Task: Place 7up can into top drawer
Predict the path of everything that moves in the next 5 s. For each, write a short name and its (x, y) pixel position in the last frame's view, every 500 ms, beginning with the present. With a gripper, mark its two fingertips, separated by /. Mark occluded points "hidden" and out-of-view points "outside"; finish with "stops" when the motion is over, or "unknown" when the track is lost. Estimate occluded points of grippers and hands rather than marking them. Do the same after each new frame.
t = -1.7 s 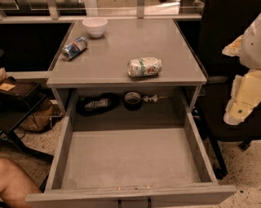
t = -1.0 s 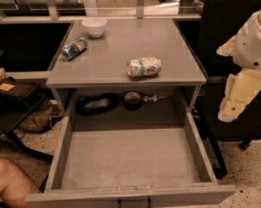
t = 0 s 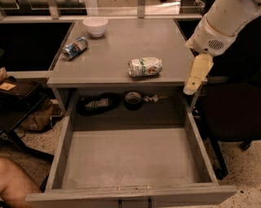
robot gripper: (188, 91)/(186, 44) (181, 87)/(179, 43) (175, 80)/(175, 39) (170, 74)/(171, 35) (164, 69)/(166, 33) (159, 70)/(161, 35) (157, 72)/(158, 38) (154, 73)/(154, 39) (152, 74)/(152, 41) (150, 74)/(150, 43) (147, 75)/(147, 47)

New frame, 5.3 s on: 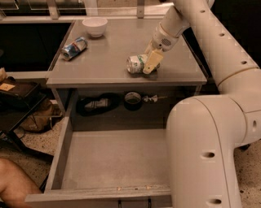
white and green 7up can: (143, 64) (142, 63) (142, 63) (142, 63) (141, 66) (143, 74) (144, 82) (148, 94) (150, 105) (150, 117) (151, 128)
robot gripper: (146, 72)/(146, 54) (145, 71)/(145, 55) (145, 72)/(145, 56) (145, 72)/(146, 56) (145, 75)/(145, 58) (148, 83)/(147, 65) (150, 92)/(150, 73) (155, 104)/(153, 84) (157, 115)/(154, 96) (157, 126)/(154, 108) (158, 137)/(155, 119)

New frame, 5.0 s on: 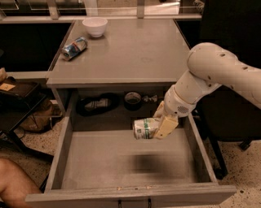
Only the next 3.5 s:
white and green 7up can: (151, 128) (150, 130) (149, 135) (145, 140) (143, 141) (143, 141) (143, 141) (144, 137)
robot gripper: (158, 137)/(155, 119) (157, 139)/(154, 121) (155, 144)/(152, 126) (151, 149)/(149, 131) (148, 152)/(146, 133) (148, 152)/(147, 133) (148, 152)/(147, 133) (148, 148)/(146, 129)

